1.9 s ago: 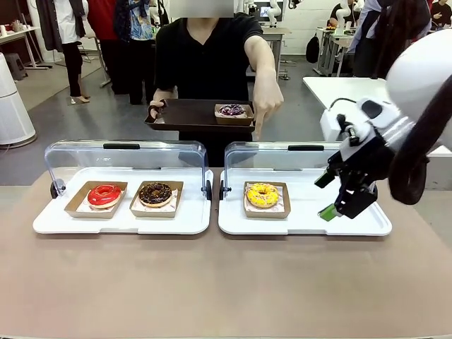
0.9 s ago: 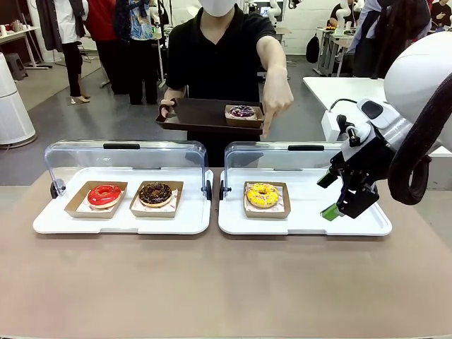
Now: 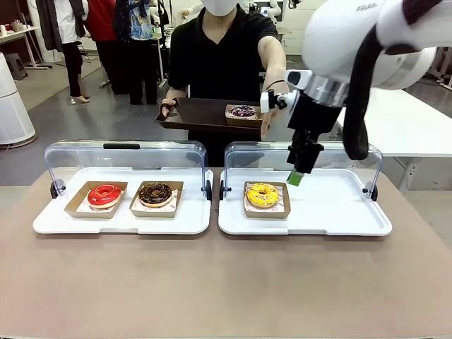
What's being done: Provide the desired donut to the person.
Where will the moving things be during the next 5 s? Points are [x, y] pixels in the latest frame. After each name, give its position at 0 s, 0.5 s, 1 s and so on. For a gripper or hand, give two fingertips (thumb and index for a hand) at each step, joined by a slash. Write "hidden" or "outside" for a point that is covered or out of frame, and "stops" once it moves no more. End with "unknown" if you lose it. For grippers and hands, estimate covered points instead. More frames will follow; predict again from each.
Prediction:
hand on the right: [264, 117]/[263, 139] [263, 117]/[263, 139] [263, 117]/[262, 139] [262, 118]/[262, 139] [261, 119]/[261, 140] [259, 120]/[261, 140] [259, 119]/[261, 139] [259, 117]/[261, 137] [259, 117]/[261, 137] [259, 105]/[262, 116] [265, 107]/[268, 117]
robot's right gripper: [294, 165]/[295, 184] [284, 166]/[285, 186] [285, 166]/[287, 187] [282, 177]/[282, 199] [280, 188]/[279, 208] [280, 187]/[278, 208] [280, 192]/[278, 212] [283, 195]/[281, 217] [281, 198]/[279, 219] [281, 198]/[279, 218] [279, 209]/[278, 216]

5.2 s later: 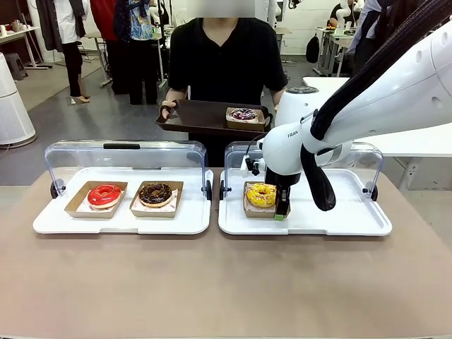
yellow donut in paper box: [267, 199] [266, 197] [264, 201] [264, 210] [273, 185] [278, 152] [275, 148] [275, 148] [275, 148] [275, 148] [242, 110]
purple sprinkled donut in paper box: [245, 119] [247, 119] [248, 117] [248, 115] [248, 114] [248, 112] [248, 110] [250, 117] [256, 125] stops
hand on the left: [175, 105]/[166, 117] [177, 104]/[167, 117] [177, 103]/[167, 115] [176, 102]/[167, 114] [175, 102]/[167, 113] [174, 102]/[165, 112] [169, 100]/[159, 111] [159, 106]/[149, 119] [161, 113]/[151, 126] stops
hand on the right: [269, 112]/[272, 124] [271, 109]/[273, 123] [271, 108]/[272, 121] [270, 106]/[272, 120] [271, 106]/[273, 119] [270, 104]/[275, 120] [270, 100]/[278, 118] [275, 109]/[285, 124] [282, 116]/[290, 129] [282, 115]/[290, 129] [285, 115]/[296, 129]
robot's right gripper: [279, 211]/[279, 215] [278, 212]/[278, 216] [276, 214]/[276, 214] [277, 226]/[277, 226] [290, 206]/[290, 206] [294, 166]/[294, 167] [290, 161]/[290, 162] [291, 161]/[290, 162] [291, 161]/[290, 162] [290, 161]/[290, 162] [262, 126]/[262, 126]

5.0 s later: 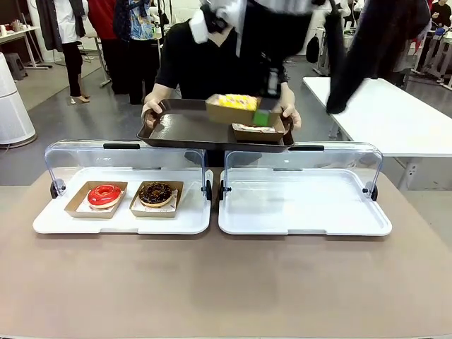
yellow donut in paper box: [242, 110] [198, 90] [182, 89] [182, 90] [182, 95] [186, 102] [190, 112] [191, 116] [192, 121] [190, 122] [187, 121]
dark brown serving tray: [216, 125] [216, 124] [215, 123] [214, 123] [214, 124] [213, 124] [212, 123] [211, 124] [210, 124] [208, 125] [205, 124]
purple sprinkled donut in paper box: [258, 125] [258, 123] [257, 122] [257, 122] [256, 122] [255, 123] [254, 122] [253, 123] [252, 123] [250, 124] [248, 123]
hand on the left: [161, 112]/[151, 126] [160, 109]/[151, 124] [157, 108]/[149, 123] [155, 107]/[149, 123] [153, 107]/[148, 124] [152, 107]/[147, 125] [150, 107]/[147, 124] [150, 108]/[147, 125] [149, 109]/[146, 126] [147, 110]/[144, 127] [144, 110]/[141, 127]
hand on the right: [285, 115]/[296, 129] [286, 112]/[297, 127] [285, 112]/[296, 126] [284, 112]/[295, 126] [284, 112]/[295, 126] [283, 112]/[294, 126] [282, 112]/[293, 125] [281, 112]/[292, 125] [280, 112]/[291, 125] [277, 113]/[288, 126] [275, 112]/[285, 125]
robot's right gripper: [262, 126]/[262, 126] [208, 96]/[208, 97] [199, 100]/[199, 100] [198, 96]/[198, 96] [198, 104]/[198, 104] [201, 111]/[201, 112] [203, 121]/[203, 122] [205, 117]/[206, 132] [204, 109]/[205, 130] [203, 109]/[205, 130] [215, 104]/[218, 123]

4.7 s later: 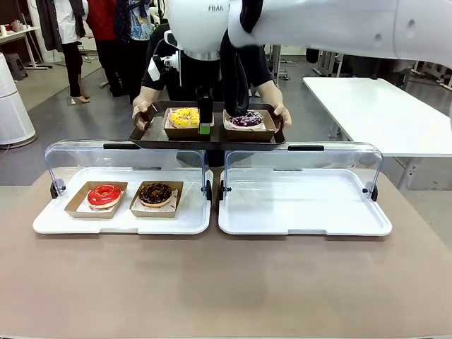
yellow donut in paper box: [189, 123] [190, 119] [207, 109] [248, 107] [289, 102] [322, 99] [340, 101] [368, 109] [384, 118] [392, 121] [393, 122]
dark brown serving tray: [207, 125] [208, 123] [226, 114] [261, 110] [297, 104] [324, 100] [339, 99] [364, 107] [378, 116] [387, 119] [388, 120]
purple sprinkled donut in paper box: [249, 124] [249, 121] [261, 112] [292, 105] [317, 96] [332, 90] [336, 90] [358, 97] [371, 105] [380, 108] [381, 109]
hand on the left: [145, 110]/[143, 128] [147, 108]/[143, 125] [164, 98]/[162, 116] [207, 100]/[210, 115] [259, 101]/[264, 114] [305, 105]/[309, 115] [340, 111]/[338, 119] [377, 122]/[372, 128] [394, 130]/[400, 139] [401, 132]/[408, 140] [403, 133]/[409, 141]
hand on the right: [276, 113]/[287, 126] [275, 110]/[286, 123] [280, 104]/[291, 116] [298, 94]/[307, 103] [307, 88]/[317, 93] [310, 84]/[321, 88] [309, 83]/[319, 86] [335, 90]/[339, 93] [348, 100]/[358, 101] [354, 103]/[364, 103] [355, 104]/[365, 104]
robot's right gripper: [203, 112]/[204, 132] [248, 101]/[253, 121] [338, 131]/[348, 158] [340, 131]/[350, 158] [340, 131]/[350, 158] [340, 131]/[350, 158] [340, 131]/[350, 158] [378, 117]/[394, 144] [418, 115]/[443, 140] [431, 117]/outside [437, 109]/outside

